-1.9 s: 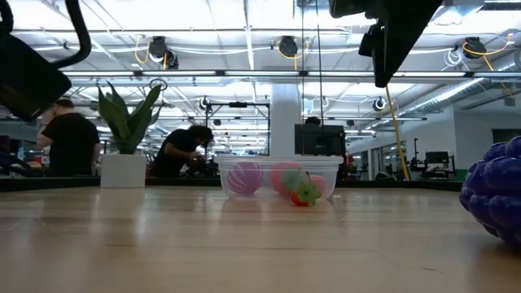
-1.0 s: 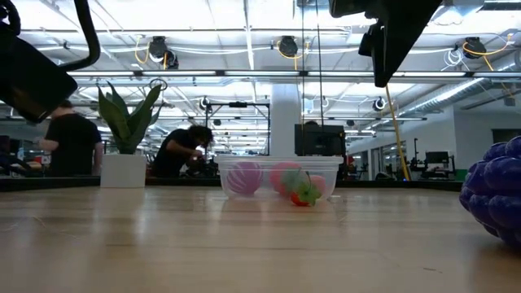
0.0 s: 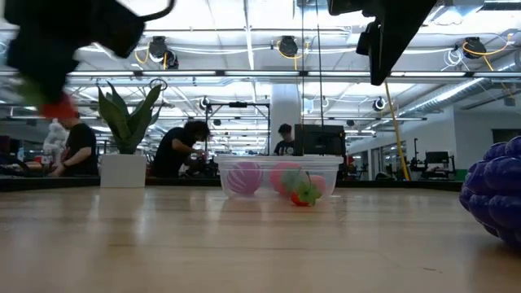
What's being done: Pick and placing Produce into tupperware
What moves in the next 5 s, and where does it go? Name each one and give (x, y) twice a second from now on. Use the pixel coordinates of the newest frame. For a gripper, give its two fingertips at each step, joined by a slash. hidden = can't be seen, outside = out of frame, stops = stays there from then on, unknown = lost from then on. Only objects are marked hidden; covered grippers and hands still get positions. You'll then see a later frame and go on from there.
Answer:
red toy strawberry: (49, 99) (186, 82) (213, 132) (229, 141) (237, 141) (247, 153) (254, 160) (256, 162) (255, 174) (254, 181) (254, 182)
robot's left gripper: (45, 116)/(52, 105) (191, 87)/(197, 80) (216, 143)/(222, 140) (230, 148)/(235, 145) (240, 145)/(245, 141) (251, 164)/(256, 161) (260, 166)/(266, 163) (259, 166)/(264, 163) (256, 167)/(264, 164) (265, 137)/(272, 130) (301, 82)/(299, 61)
robot's right gripper: (384, 72)/(377, 85) (385, 72)/(377, 85) (404, 87)/(396, 96) (411, 100)/(405, 103) (397, 77)/(396, 81) (388, 53)/(388, 60) (384, 52)/(383, 60) (384, 52)/(383, 60) (384, 52)/(384, 60) (384, 52)/(383, 60) (379, 50)/(379, 58)

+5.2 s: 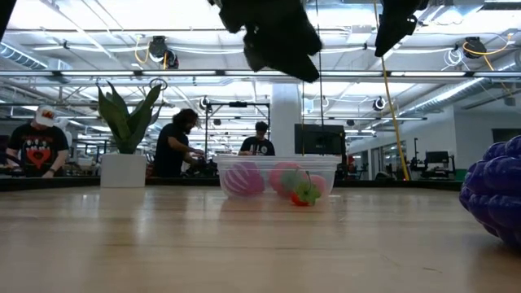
robot's left gripper: (317, 78)/(318, 51) (340, 60)/(353, 5) (256, 114)/(252, 91) (194, 92)/(190, 92) (168, 67)/(168, 68) (169, 61)/(172, 63) (173, 62)/(176, 64) (173, 62)/(176, 65) (178, 60)/(182, 63) stops
robot's right gripper: (376, 48)/(376, 57) (382, 50)/(382, 58) (371, 42)/(371, 51) outside/(420, 12) outside/(467, 15) outside/(480, 20) outside outside outside outside outside

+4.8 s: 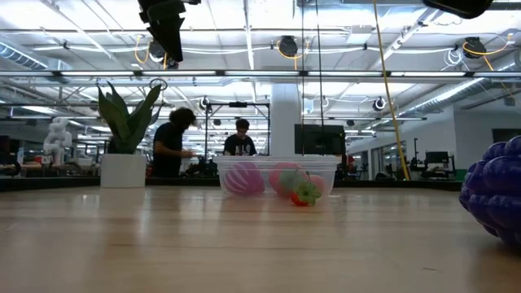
purple toy grape bunch: (501, 192) (501, 192) (501, 192) (501, 192) (501, 192) (501, 192) (501, 192) (498, 194) (453, 177) (395, 98) (325, 67)
robot's right gripper: outside outside outside (504, 52)/outside (494, 114)/outside (488, 187)/outside (466, 199)/outside (462, 208)/outside (417, 185)/(506, 229) (364, 89)/(419, 132) (299, 49)/(323, 84)

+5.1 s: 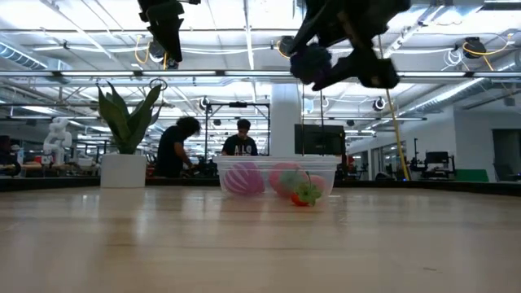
purple toy grape bunch: (310, 63) (304, 93) (304, 76) (304, 83) (305, 114) (304, 123) (296, 125) (296, 125) (298, 128) (304, 142) (301, 142)
robot's right gripper: (292, 54)/(313, 87) (288, 87)/(304, 110) (286, 54)/(300, 76) (294, 94)/(307, 105) (293, 120)/(306, 127) (304, 136)/(317, 143) (286, 131)/(301, 140) (286, 131)/(302, 140) (290, 137)/(307, 146) (297, 149)/(313, 157) (291, 147)/(307, 156)

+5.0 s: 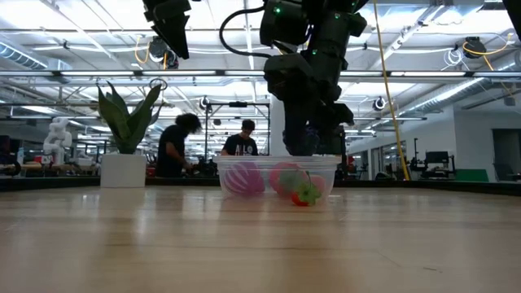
purple toy grape bunch: (301, 142) (308, 167) (303, 171) stops
robot's left gripper: (184, 58)/(189, 60) (184, 58)/(189, 60) (184, 58)/(189, 60) (184, 58)/(188, 61) (186, 53)/(189, 55) (187, 42)/(190, 48) (186, 41)/(191, 49) (187, 40)/(193, 48) stops
robot's right gripper: (291, 147)/(307, 156) (286, 144)/(305, 156) (273, 126)/(293, 146) (285, 117)/(305, 140) (314, 60)/(336, 97) (306, 80)/(342, 113) (308, 131)/(346, 154) (286, 157)/(325, 178) (284, 157)/(325, 178) (285, 190)/(328, 209) (285, 192)/(329, 211)

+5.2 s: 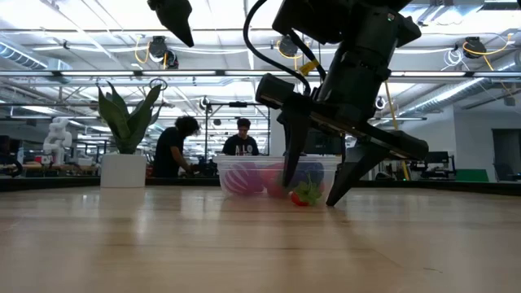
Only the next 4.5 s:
red toy strawberry: (304, 194) (307, 194) (299, 194) (288, 193) (283, 193) stops
robot's left gripper: (190, 39)/(194, 47) (190, 39)/(194, 47) (190, 39)/(194, 47) (190, 39)/(194, 47) (193, 35)/(195, 43) (207, 24)/(207, 24) (233, 19)/(239, 2) outside outside outside
robot's right gripper: (288, 194)/(328, 211) (295, 198)/(325, 210) (291, 195)/(313, 205) (302, 198)/(315, 203) (324, 168)/(334, 173) (401, 82)/(406, 86) (407, 31)/(409, 35) (415, 5)/(415, 11) outside outside

